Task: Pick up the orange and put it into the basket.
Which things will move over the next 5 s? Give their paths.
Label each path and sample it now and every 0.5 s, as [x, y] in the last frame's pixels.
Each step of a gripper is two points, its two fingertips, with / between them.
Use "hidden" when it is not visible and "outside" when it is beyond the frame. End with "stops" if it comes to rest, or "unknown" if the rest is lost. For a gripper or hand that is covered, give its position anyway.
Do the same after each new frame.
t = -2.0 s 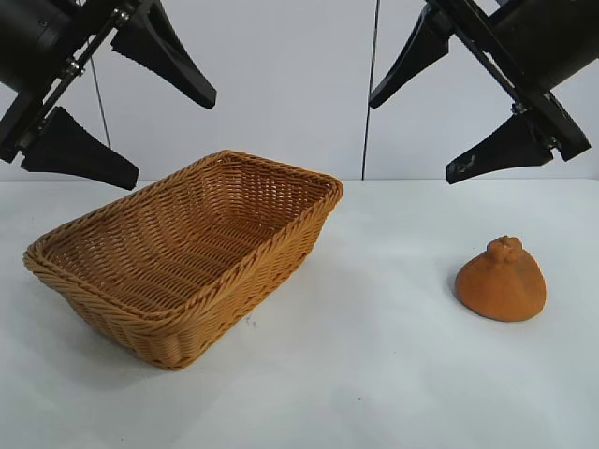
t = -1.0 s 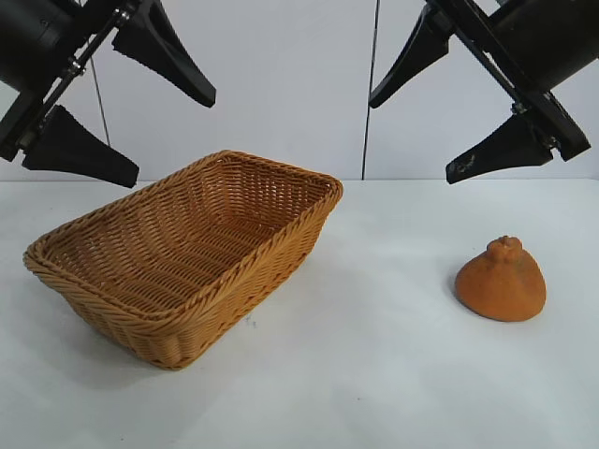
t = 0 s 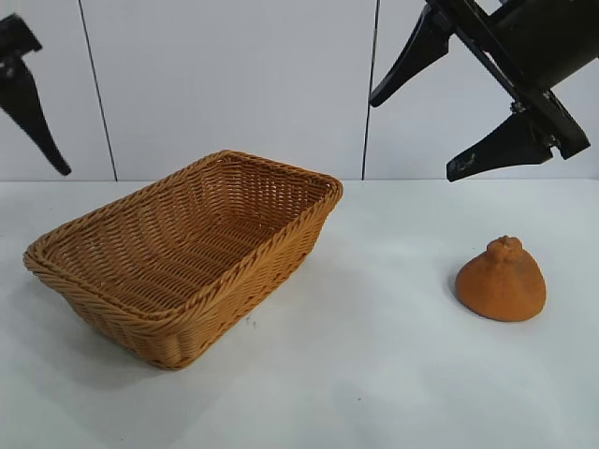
brown wicker basket: [183, 256] [183, 256] [183, 256] [183, 256] [183, 259] [204, 226] [236, 210] [247, 256] [253, 282] stops
left gripper: [68, 173]/[0, 224] [72, 186]/[0, 250] [88, 232]/[0, 305] [116, 283]/[31, 366] [98, 300]/[70, 344] [98, 259]/[77, 279] [112, 222]/[78, 216] [130, 242]/[94, 228] [154, 266]/[92, 261] [131, 192]/[42, 210] outside

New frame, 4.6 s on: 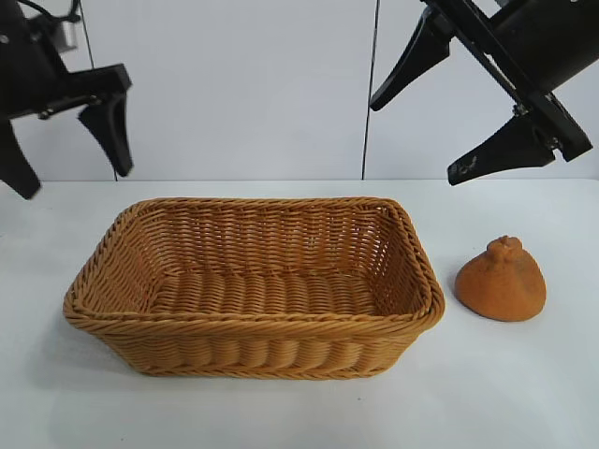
orange with knobby top: [501, 282] [501, 282] [501, 282] [501, 282] [501, 282] [501, 282] [501, 282] [501, 282] [512, 250] [508, 131] [326, 138]
right gripper: [372, 108]/[450, 181] [373, 109]/[450, 182] [373, 111]/[451, 184] [373, 113]/[451, 185] [381, 124]/[461, 191] [410, 134]/[496, 187] [459, 156]/[549, 198] [492, 227]/[579, 265] [511, 246]/[547, 250] [505, 127]/[539, 122] [323, 136]/[358, 128]

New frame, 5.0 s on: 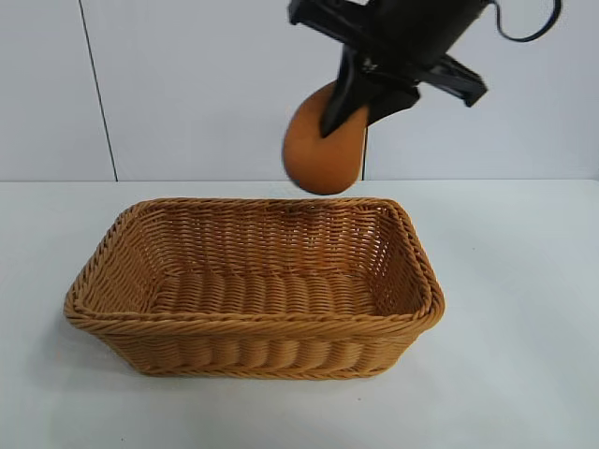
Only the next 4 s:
orange with knobby top: [326, 138] [258, 274] [261, 279] [263, 283] [266, 287] stops
right gripper: [323, 136]/[358, 128] [260, 275]/[288, 266] [362, 230]/[391, 223] [465, 184]/[495, 181] [567, 138]/[597, 138] outside outside outside outside

